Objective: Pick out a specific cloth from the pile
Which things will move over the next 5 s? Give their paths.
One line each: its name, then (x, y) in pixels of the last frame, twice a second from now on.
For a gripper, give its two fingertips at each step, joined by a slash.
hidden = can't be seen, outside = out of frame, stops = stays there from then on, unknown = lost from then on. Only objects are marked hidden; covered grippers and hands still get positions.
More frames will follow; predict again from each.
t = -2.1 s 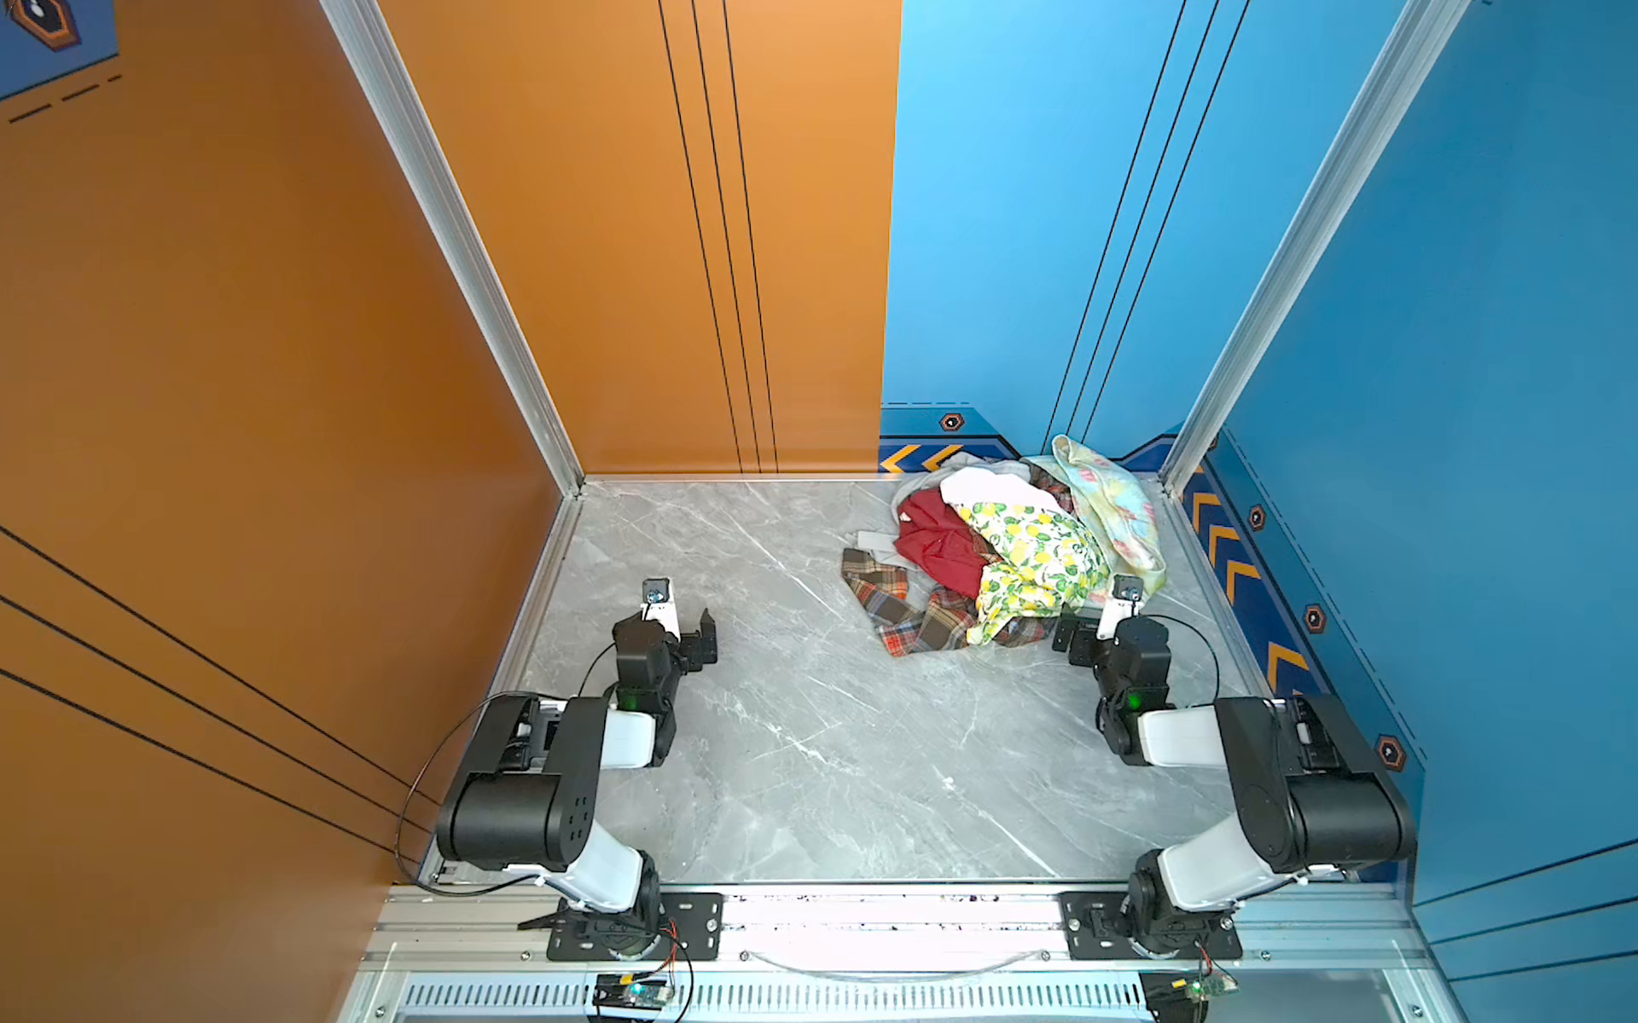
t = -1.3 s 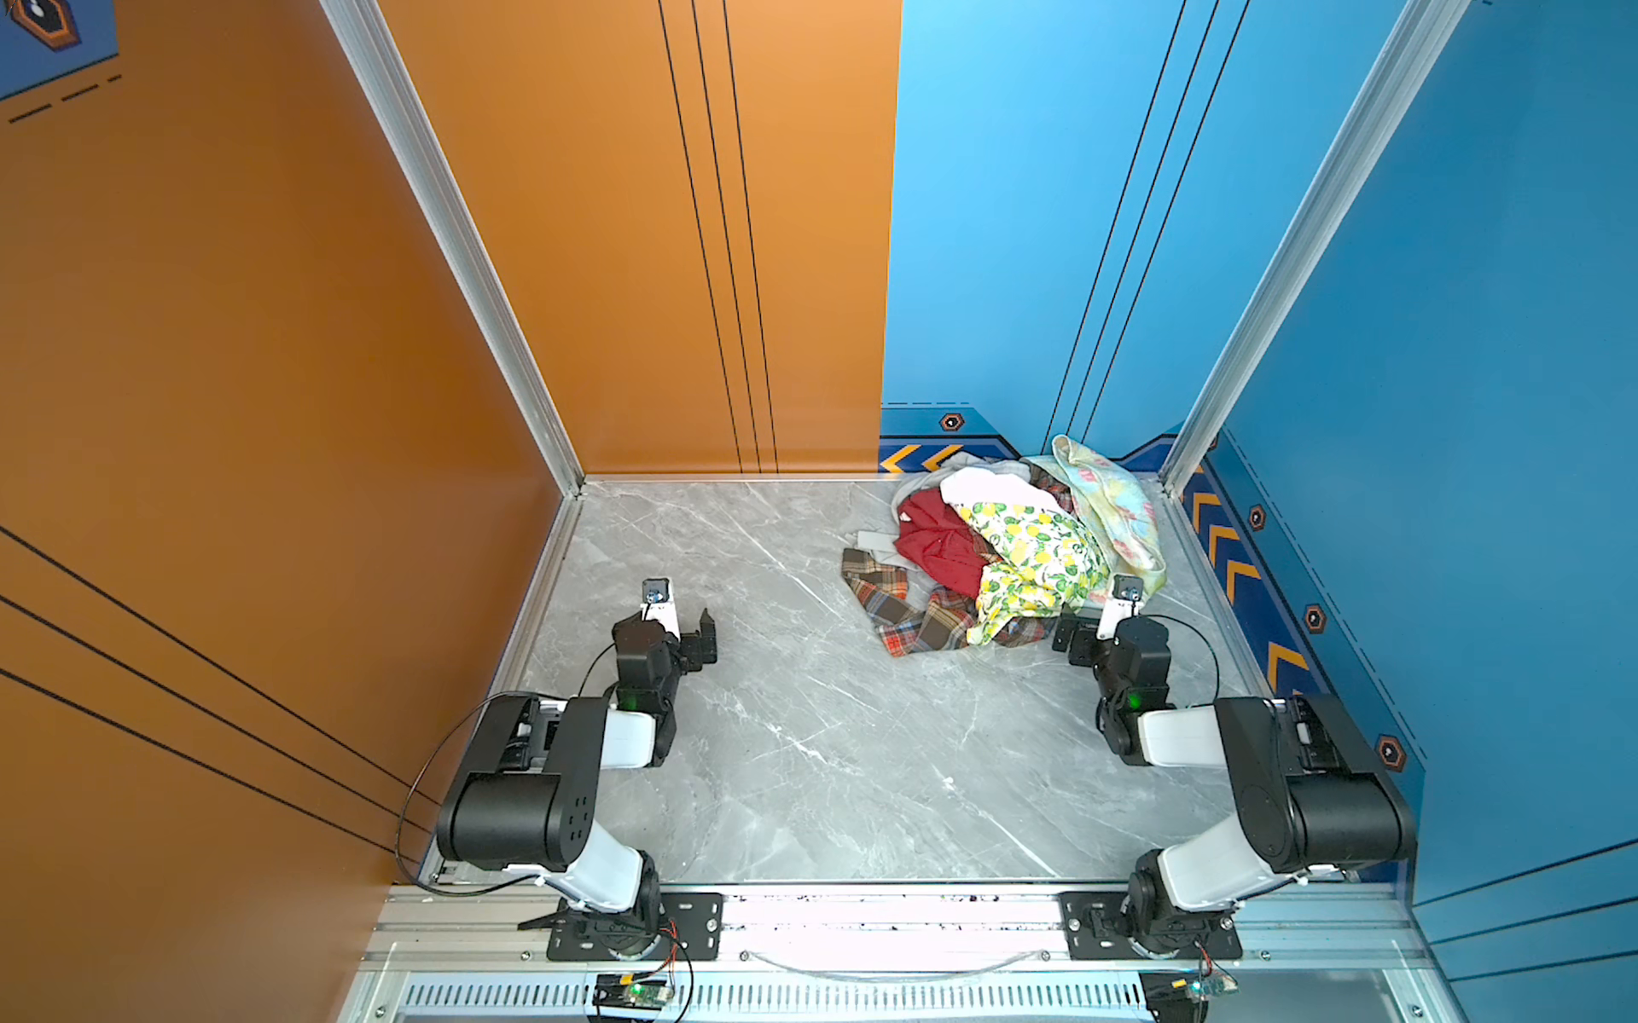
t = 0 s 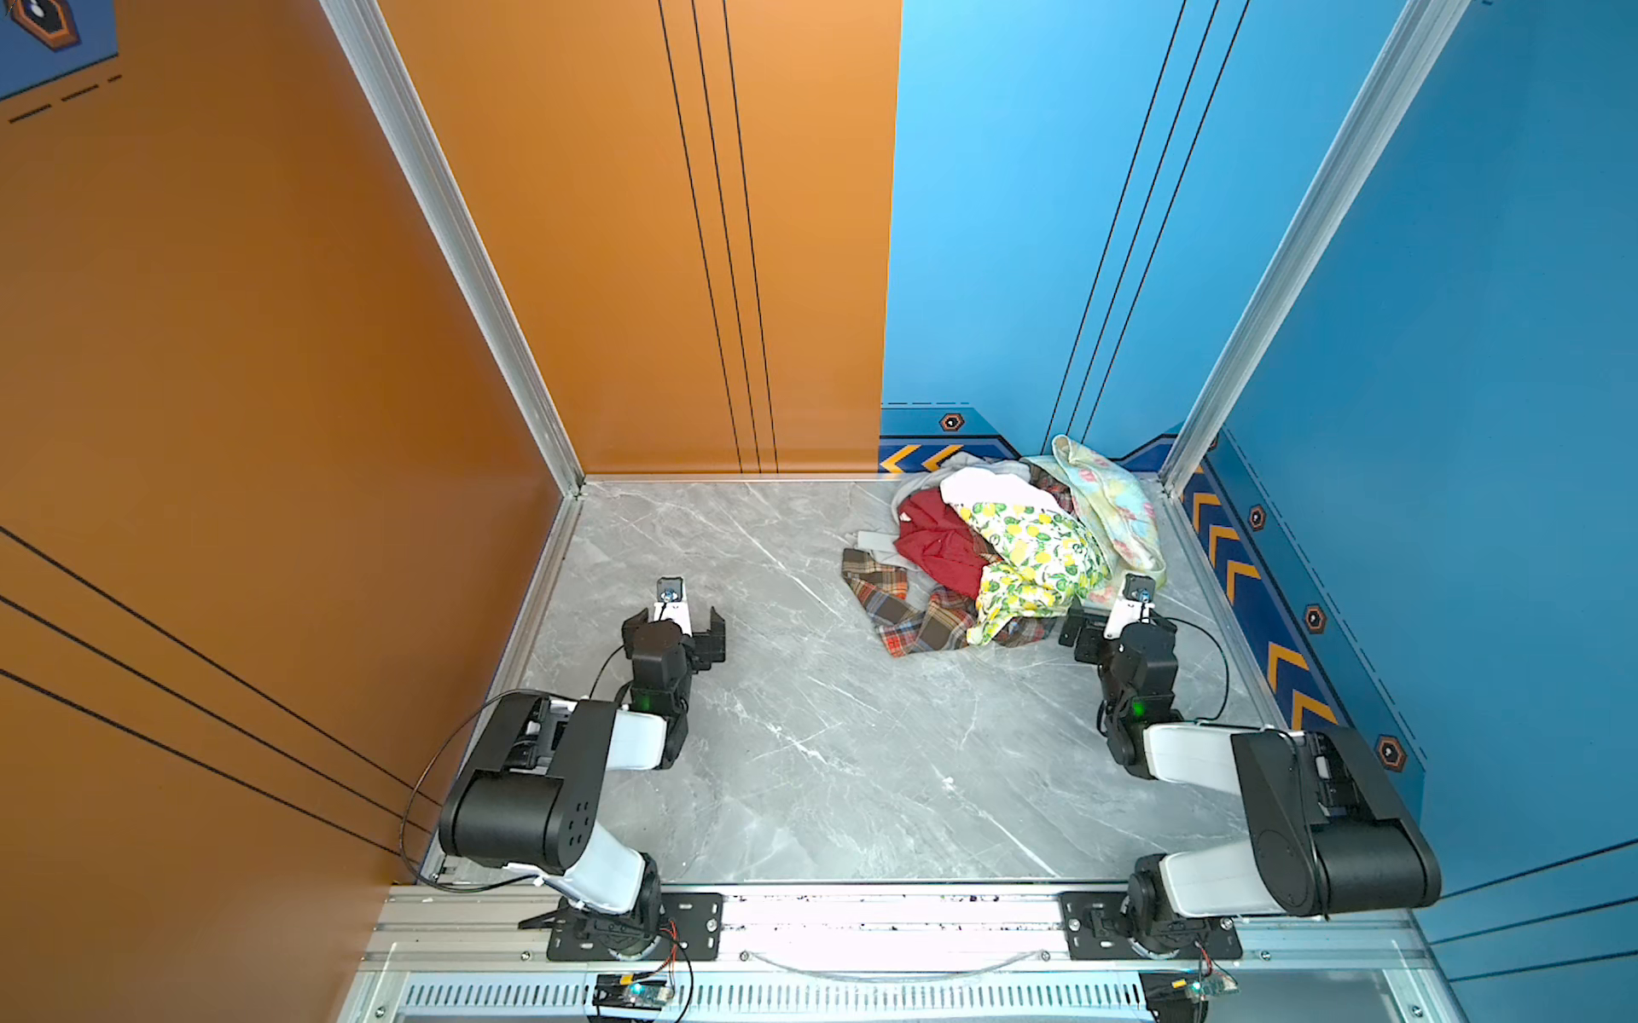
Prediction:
brown plaid cloth: (942, 593) (942, 593) (942, 593) (942, 593) (942, 593) (942, 590) (941, 587) (940, 581) (952, 532) (965, 462) (968, 452)
red cloth: (942, 540) (942, 540) (942, 540) (942, 540) (942, 540) (942, 540) (942, 539) (942, 535) (933, 510) (921, 469) (922, 458)
lemon print cloth: (1031, 563) (1031, 563) (1031, 563) (1031, 563) (1032, 562) (1034, 557) (1034, 554) (1037, 551) (1040, 535) (1046, 511) (1050, 503)
pastel floral cloth: (1111, 522) (1111, 522) (1111, 522) (1111, 522) (1111, 522) (1111, 522) (1111, 522) (1111, 522) (1104, 533) (1095, 549) (1096, 552)
grey cloth: (937, 509) (937, 509) (937, 509) (937, 509) (937, 509) (937, 509) (937, 509) (937, 509) (921, 516) (900, 520) (901, 515)
robot's left gripper: (650, 612)/(711, 611) (665, 568)/(729, 573) (739, 577)/(796, 577) (780, 590)/(830, 583) (766, 591)/(821, 588) (747, 584)/(803, 581) (746, 583)/(802, 579) (745, 581)/(802, 577) (745, 581)/(801, 577) (744, 580)/(800, 577) (792, 576)/(848, 581)
robot's right gripper: (1076, 599)/(1142, 609) (1105, 593)/(1175, 614) (1069, 545)/(1143, 557) (953, 565)/(1018, 551) (878, 622)/(936, 608) (886, 625)/(942, 618) (884, 631)/(934, 628) (912, 619)/(914, 619) (938, 517)/(941, 518) (952, 359)/(955, 360) (946, 349)/(948, 349)

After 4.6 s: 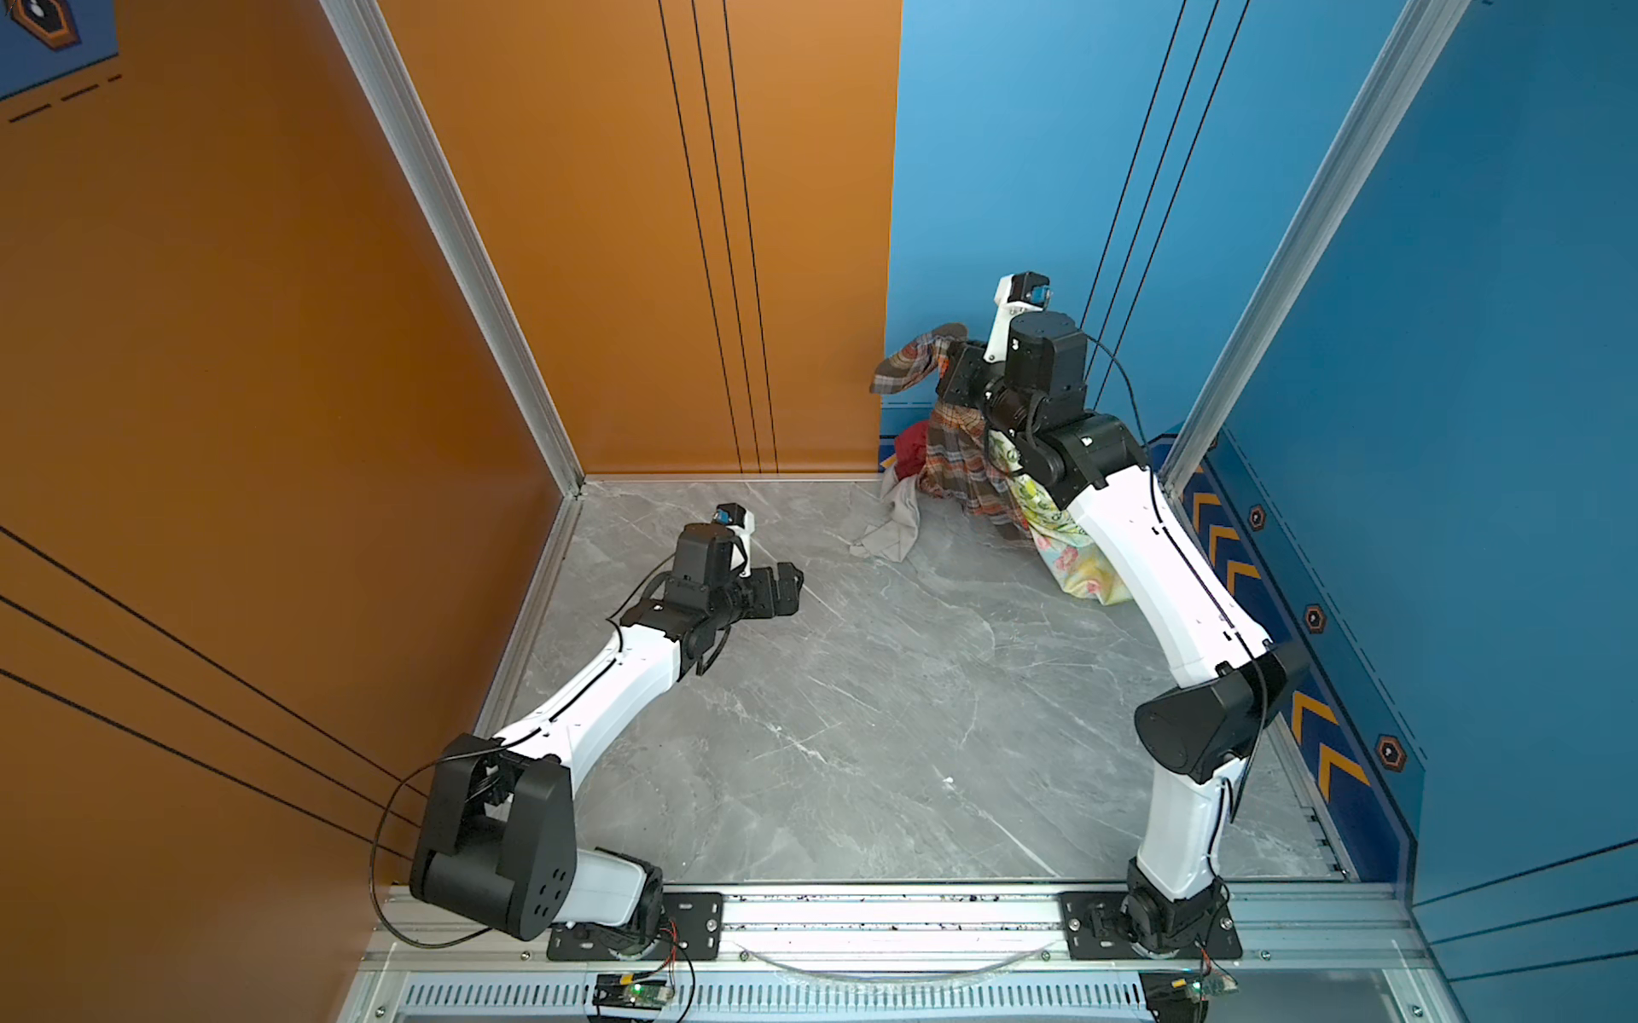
brown plaid cloth: (965, 450) (969, 452) (973, 454) (990, 455) (1008, 459) (1006, 465) (988, 454) (946, 417) (824, 442) (720, 469) (655, 483)
red cloth: (921, 458) (922, 458) (924, 458) (926, 458) hidden hidden hidden hidden (1006, 476) (935, 516) (880, 547)
lemon print cloth: (1047, 504) (1051, 503) (1055, 502) (1060, 504) (1080, 508) (1106, 516) (1120, 504) (1125, 482) (1115, 481) (1095, 481) (1080, 481)
grey cloth: (898, 517) (901, 514) (905, 512) (907, 511) (912, 514) (919, 518) (925, 519) (934, 518) (986, 510) stops
robot's left gripper: (745, 580)/(802, 578) (818, 569)/(875, 577) (937, 501)/(991, 510) (997, 468)/(999, 469) (1012, 435)/(1014, 436) (1010, 375)/(1012, 375) (1007, 361)/(1009, 362) (928, 274)/(930, 274) (764, 303)/(766, 303) (601, 291)/(603, 290) (574, 299)/(576, 298)
robot's right gripper: (952, 347)/(955, 348) (947, 355)/(949, 356) (971, 372)/(973, 372) (1000, 395)/(1002, 396) (1091, 430)/(1093, 432) (1095, 419)/(1096, 421) (1015, 450)/(1017, 451) (936, 466)/(961, 474) (882, 486)/(911, 487) (849, 509)/(884, 501) (814, 570)/(847, 542)

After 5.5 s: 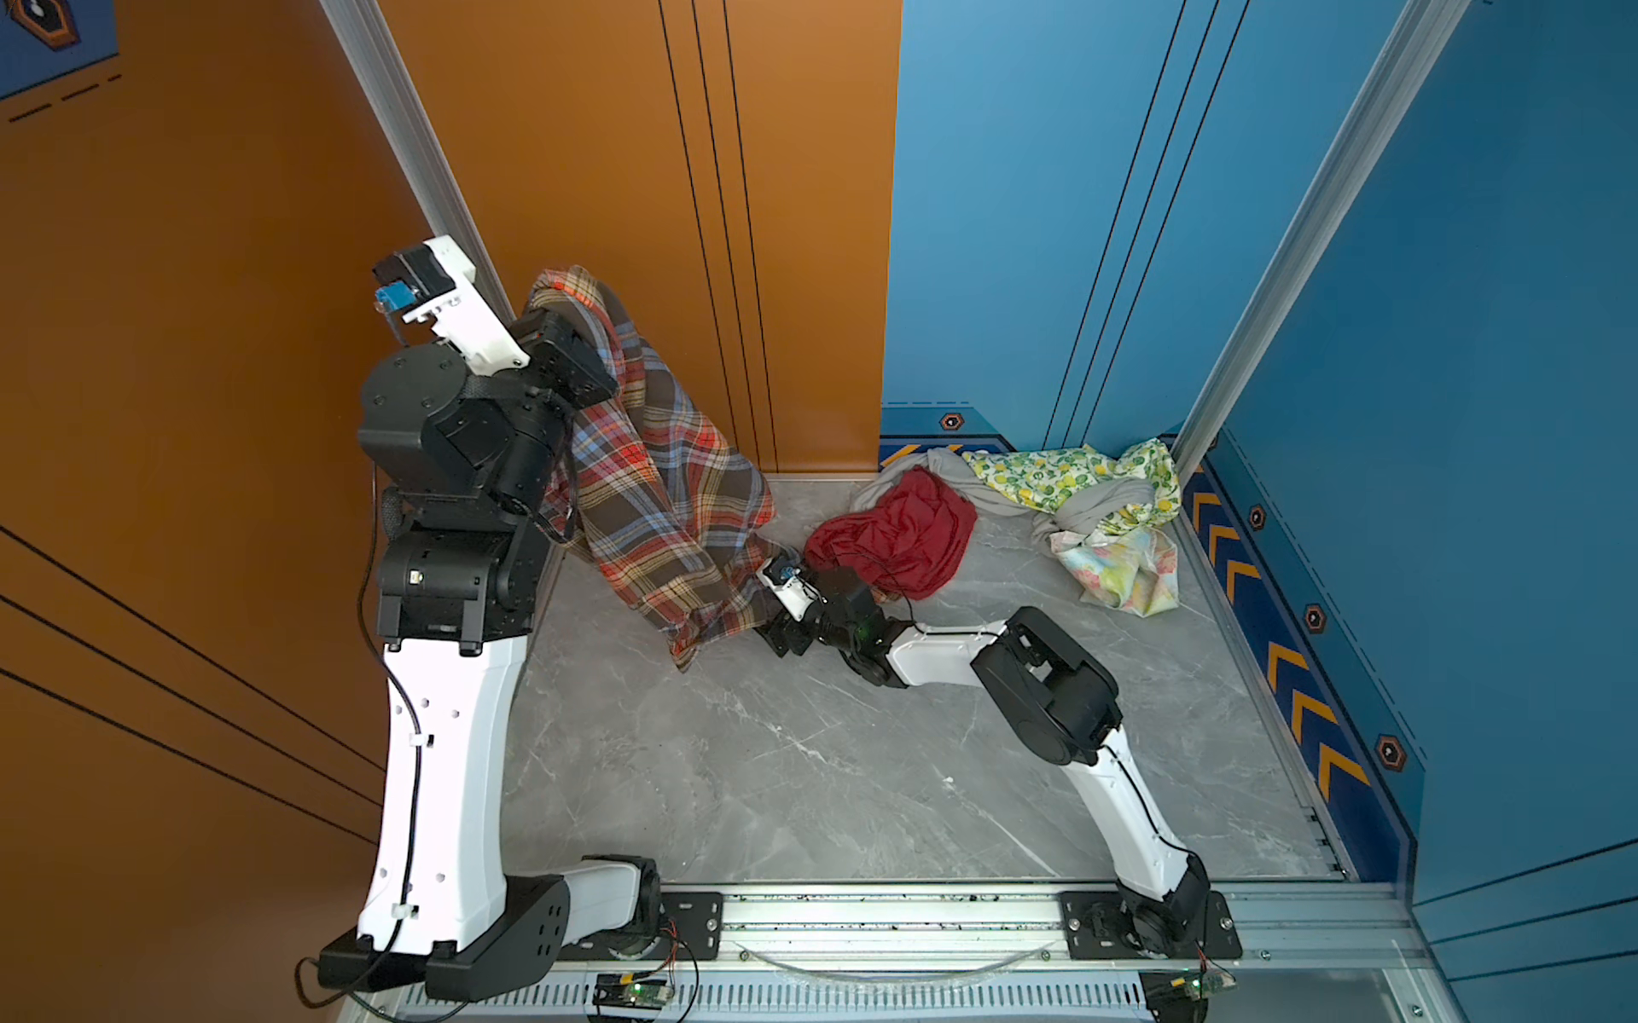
brown plaid cloth: (655, 481) (675, 489) (704, 509) (678, 501) (669, 605) (663, 671) (651, 675) (646, 675) (648, 672) (652, 654) (655, 610)
robot's left gripper: (569, 297)/(571, 296) (576, 338)/(578, 337) (607, 398)/(609, 397) (575, 443)/(577, 442) (538, 501)/(540, 501) (600, 579)/(601, 579) (650, 630)/(652, 629) (660, 666)/(679, 651) (659, 665)/(676, 648) (653, 655)/(668, 637) (647, 595)/(661, 576)
robot's right gripper: (750, 619)/(781, 581) (748, 511)/(749, 510) (746, 417)/(748, 416) (688, 393)/(689, 392) (612, 507)/(614, 506) (679, 587)/(681, 587) (676, 606)/(679, 606) (681, 633)/(704, 626) (693, 615)/(733, 596) (771, 577)/(814, 562) (850, 591)/(893, 571)

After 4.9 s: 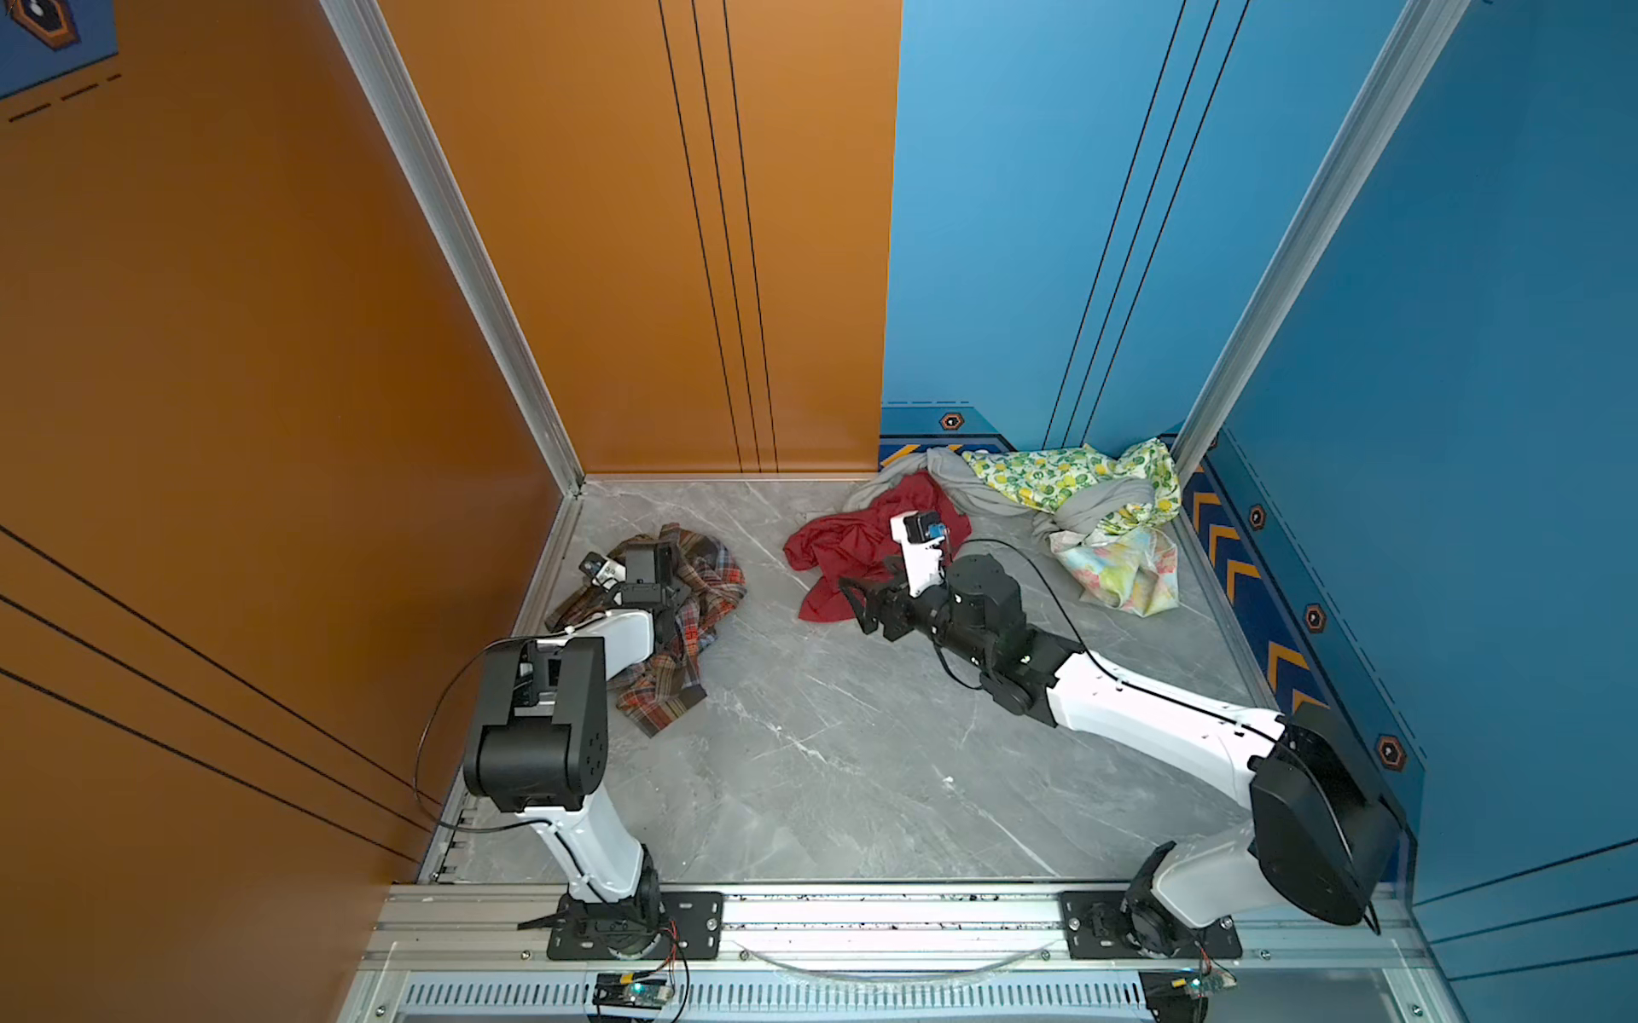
brown plaid cloth: (655, 619) (652, 576) (650, 560) stops
robot's left gripper: (648, 605)/(662, 586) (643, 553)/(656, 534) (639, 544)/(660, 517) (610, 509)/(649, 465) (585, 500)/(640, 464) (585, 530)/(653, 510) (603, 592)/(668, 576) (607, 618)/(669, 602) (632, 619)/(692, 611) stops
robot's right gripper: (840, 580)/(884, 560) (868, 611)/(914, 582) (873, 604)/(921, 572) (886, 592)/(939, 559) (924, 577)/(985, 549) (1009, 556)/(1083, 539) (1054, 581)/(1129, 577) (1076, 611)/(1144, 619) (1068, 618)/(1132, 626) (1065, 602)/(1129, 609) (1065, 605)/(1128, 612)

